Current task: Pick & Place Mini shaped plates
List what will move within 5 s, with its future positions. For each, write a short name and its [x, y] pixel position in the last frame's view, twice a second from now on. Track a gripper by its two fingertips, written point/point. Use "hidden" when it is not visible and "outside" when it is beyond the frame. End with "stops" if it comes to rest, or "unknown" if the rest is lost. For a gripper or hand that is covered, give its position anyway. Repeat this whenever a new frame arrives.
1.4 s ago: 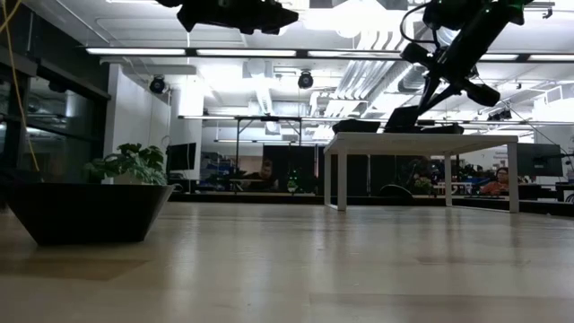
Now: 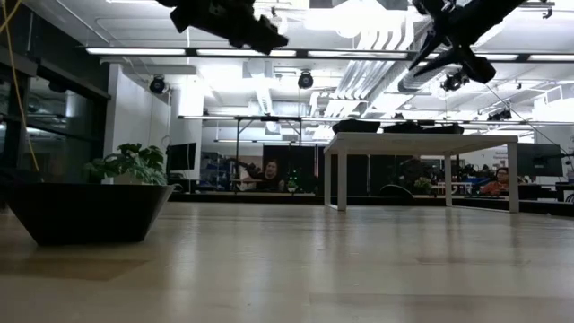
black square bowl: [90, 214] [90, 214] [90, 214] [90, 214] [90, 214] [90, 214] [90, 214] [90, 214] [89, 214] [79, 214] [116, 190]
robot's left gripper: [288, 40]/[283, 37] [253, 79]/[248, 74] [249, 65]/[245, 60] [196, 65]/[193, 59] [151, 128]/[144, 123] [146, 154]/[128, 148] [132, 188]/[111, 186] [138, 187]/[122, 185] [135, 187]/[126, 185] [132, 186]/[130, 185] [138, 181]/[138, 181]
robot's right gripper: [408, 72]/[412, 77] [410, 42]/[413, 48] [429, 5]/[430, 13] outside outside outside outside outside outside outside outside

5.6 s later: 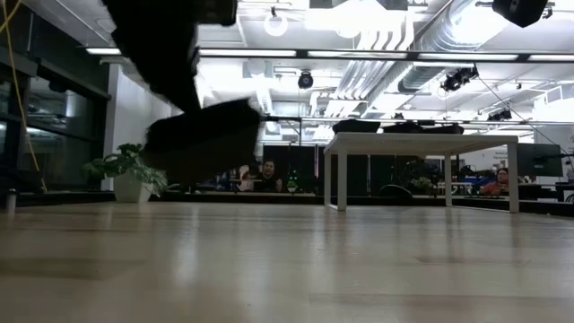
black square bowl: [202, 141] [300, 51] [316, 5] hidden hidden hidden hidden [352, 1] [355, 7] [352, 11] [352, 13]
robot's left gripper: [212, 114]/[212, 114] [281, 43]/[281, 43] outside outside outside outside outside outside outside [329, 4]/[329, 4] [331, 4]/[331, 4]
robot's right gripper: outside outside outside outside outside outside outside outside outside outside/[383, 9] [363, 3]/[378, 14]

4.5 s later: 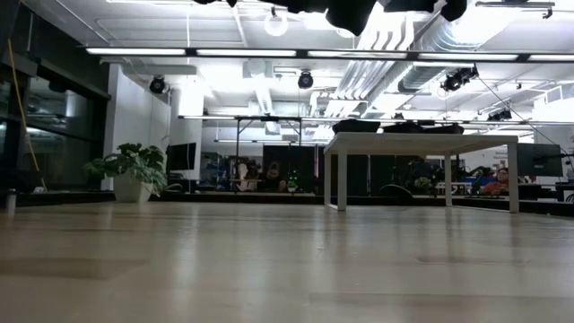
robot's left gripper: [329, 4]/[329, 4] [331, 4]/[331, 4] [331, 4]/[331, 4] [331, 2]/[331, 2] outside outside outside outside [331, 2]/[338, 7] [323, 4]/[330, 10] [289, 9]/[294, 15]
robot's right gripper: outside/[383, 9] [363, 3]/[378, 14] [361, 5]/[374, 16] [361, 7]/[372, 16] [365, 9]/[373, 16] [368, 12]/[369, 13] [367, 12]/[367, 12] [368, 11]/[368, 11] [369, 12]/[369, 12] [370, 14]/[370, 14] [367, 24]/[367, 24]

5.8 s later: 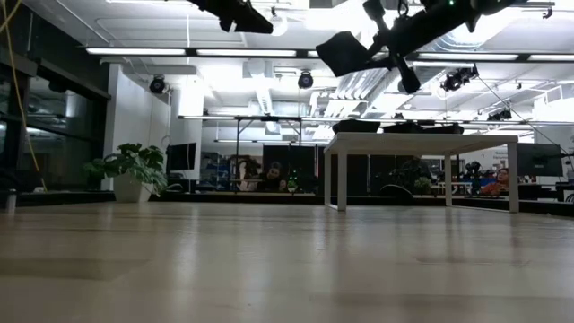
black square bowl: [343, 54] [352, 73] [355, 79] [354, 91] [352, 103] [352, 112] [354, 119] [356, 126] stops
robot's left gripper: [268, 30]/[268, 33] [267, 32]/[267, 36] [265, 38]/[265, 41] [265, 39]/[265, 41] [264, 40]/[264, 42] [262, 44]/[262, 45] [262, 45]/[262, 46] [260, 49]/[259, 50] [242, 43]/[241, 42] [215, 46]/[213, 42] [201, 52]/[199, 49]
robot's right gripper: [351, 69]/[351, 69] [360, 85]/[360, 85] [361, 87]/[361, 87] [361, 92]/[362, 94] [354, 106]/[355, 107] [357, 109]/[358, 110] [357, 107]/[361, 113] [341, 88]/[346, 98] [339, 42]/[343, 54] outside outside

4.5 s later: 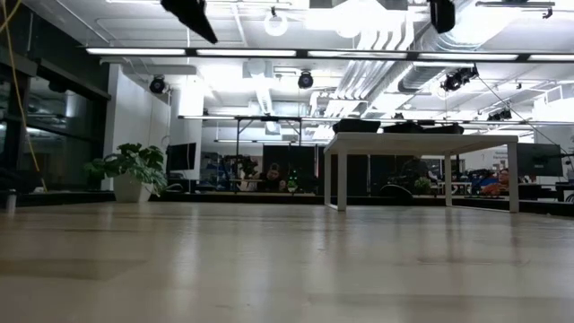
black rounded dish: hidden hidden hidden hidden hidden hidden hidden hidden hidden [75, 79] [186, 18]
robot's left gripper: [215, 46]/[213, 42] [201, 52]/[199, 49] [141, 95]/[138, 90] [22, 137]/[3, 129] outside outside outside outside outside [78, 75]/[78, 75] outside

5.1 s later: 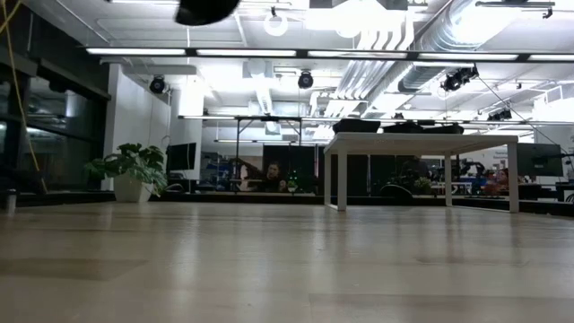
black rounded dish: [208, 5] [249, 0] [270, 0] [273, 0] [273, 0] [273, 0] hidden hidden hidden hidden hidden

